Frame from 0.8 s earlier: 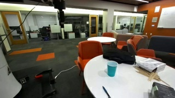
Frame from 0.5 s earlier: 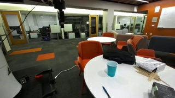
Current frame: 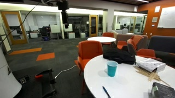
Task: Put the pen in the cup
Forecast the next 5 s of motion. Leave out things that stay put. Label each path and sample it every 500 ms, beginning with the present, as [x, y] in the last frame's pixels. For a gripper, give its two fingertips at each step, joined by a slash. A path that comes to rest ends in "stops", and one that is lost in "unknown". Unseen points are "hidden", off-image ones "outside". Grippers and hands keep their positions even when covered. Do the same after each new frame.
gripper: [67, 28]/[68, 26] [79, 38]/[82, 34] [88, 58]/[96, 51] [96, 73]/[109, 66] [91, 77]/[106, 75] [91, 76]/[106, 75] [97, 81]/[111, 79] [106, 95]/[119, 92] outside/[120, 97] outside outside/[119, 96]

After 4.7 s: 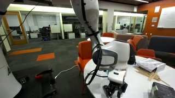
blue pen: [107, 93] [107, 93] [107, 93] [107, 93] [109, 94] [116, 92] [124, 78] [124, 65] [121, 61] [117, 63] [114, 65]
gripper: outside [109, 97]/[117, 94] outside/[112, 96] outside outside [119, 97]/[120, 97] [130, 81]/[131, 81] [131, 63]/[131, 63] [126, 58]/[127, 58] [122, 59]/[122, 58] [119, 60]/[119, 60]

